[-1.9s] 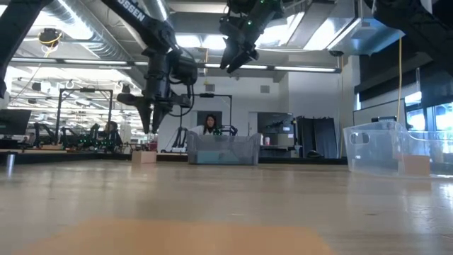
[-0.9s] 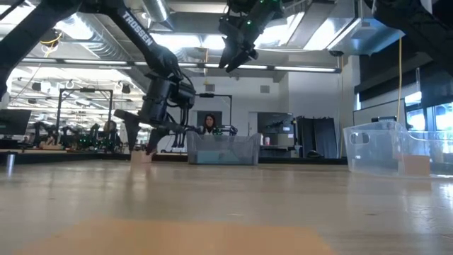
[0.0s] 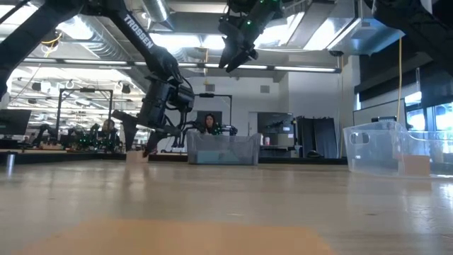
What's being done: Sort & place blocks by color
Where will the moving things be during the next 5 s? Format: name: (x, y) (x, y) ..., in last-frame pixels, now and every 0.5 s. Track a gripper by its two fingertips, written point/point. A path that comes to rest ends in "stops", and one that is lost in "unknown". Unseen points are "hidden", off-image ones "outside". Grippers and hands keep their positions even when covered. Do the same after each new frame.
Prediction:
pale pink block: (137, 157) (137, 157) (131, 157) (126, 156) (130, 157) (131, 157) (131, 157) (130, 157) (129, 157) (125, 158) (125, 158)
gray translucent bin: (224, 149) (224, 149) (224, 149) (224, 149) (224, 149) (224, 149) (220, 148) (215, 148) (210, 147) stops
robot's left gripper: (128, 152)/(144, 157) (131, 153)/(146, 157) (131, 153)/(138, 155) (130, 152)/(133, 154) (138, 148)/(138, 148) (164, 134)/(164, 134) (161, 155)/(161, 155) (138, 162)/(138, 162) (132, 144)/(132, 144) (122, 154)/(122, 154) (127, 153)/(127, 153)

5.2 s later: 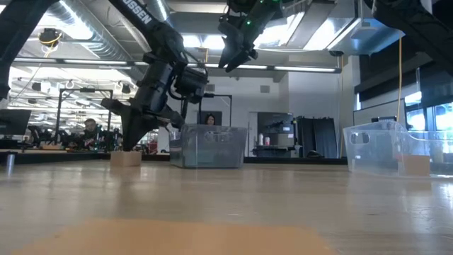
gray translucent bin: (209, 147) (209, 147) (209, 147) (209, 147) (215, 147) (223, 148) (231, 149) (234, 149) stops
robot's left gripper: (128, 153)/(128, 153) (132, 138)/(132, 138) (150, 135)/(150, 135) (156, 138)/(156, 138) (158, 137)/(158, 137) (188, 145)/(188, 145) (212, 152)/(212, 152) (219, 159)/(219, 159) (157, 130)/(157, 130) (139, 120)/(139, 120) (132, 125)/(140, 126)
robot's right gripper: (221, 67)/(228, 71) (220, 67)/(227, 71) (220, 67)/(227, 71) (216, 63)/(219, 63) (207, 51)/(210, 50) outside outside stops

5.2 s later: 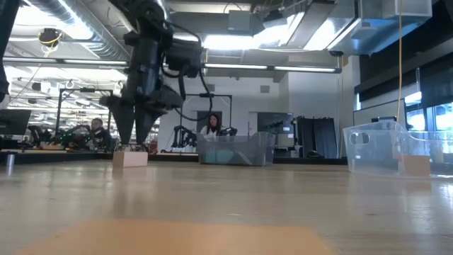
pale pink block: (130, 159) (131, 159) (134, 159) (138, 159) (138, 159) (133, 153) (92, 112) (18, 40) hidden hidden hidden
robot's left gripper: (127, 143)/(140, 144) (126, 148)/(139, 151) (132, 164)/(144, 168) (134, 163)/(144, 168) (135, 164)/(143, 168) (131, 163)/(136, 166) (104, 123)/(106, 121) outside outside outside outside

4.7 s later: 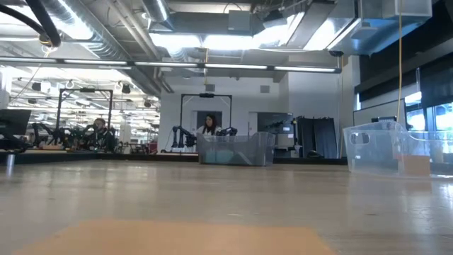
robot's left gripper: outside outside outside (14, 56)/(2, 48) (49, 49)/(46, 40) (59, 29)/(53, 15) (65, 29)/(59, 16) (57, 29)/(45, 17) stops
robot's right gripper: outside outside outside outside outside/(261, 9) (231, 17)/(229, 52) outside/(234, 47) outside/(161, 28) outside outside outside/(114, 203)

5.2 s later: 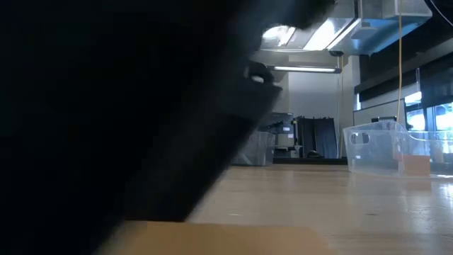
flat orange block: (183, 240) (183, 240) (180, 237) (199, 224) (241, 176) (263, 103) (285, 30) (298, 28) (322, 44) (359, 86) (397, 128)
robot's left gripper: (59, 29)/(42, 18) (58, 28)/(42, 17) (58, 28)/(42, 17) (58, 28)/(42, 17) (51, 29)/(33, 16) (51, 29)/(33, 16) (52, 29)/(33, 16) (52, 28)/(33, 16) (52, 28)/(33, 16) (52, 28)/(34, 15) (53, 24)/(36, 9)
robot's right gripper: outside/(137, 251) outside outside outside/(171, 246) (179, 188)/(205, 190) (213, 148)/(228, 153) (269, 39)/(274, 47) (260, 4)/(266, 12) (323, 48)/(327, 50) (373, 99)/(378, 97) (387, 139)/(391, 136)

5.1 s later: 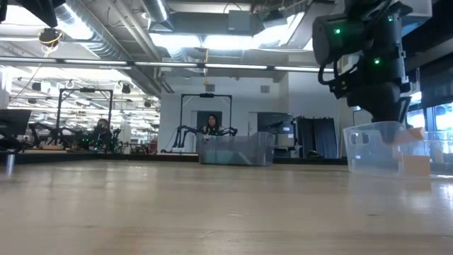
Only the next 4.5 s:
flat orange block: (404, 136) (381, 161) (369, 168) stops
robot's left gripper: (53, 24)/(36, 9) (53, 24)/(36, 9) (53, 24)/(37, 9) (51, 23)/(32, 7) outside outside outside stops
robot's right gripper: (385, 143)/(390, 139) (387, 142)/(394, 138) (388, 40)/(386, 54) outside outside outside outside stops

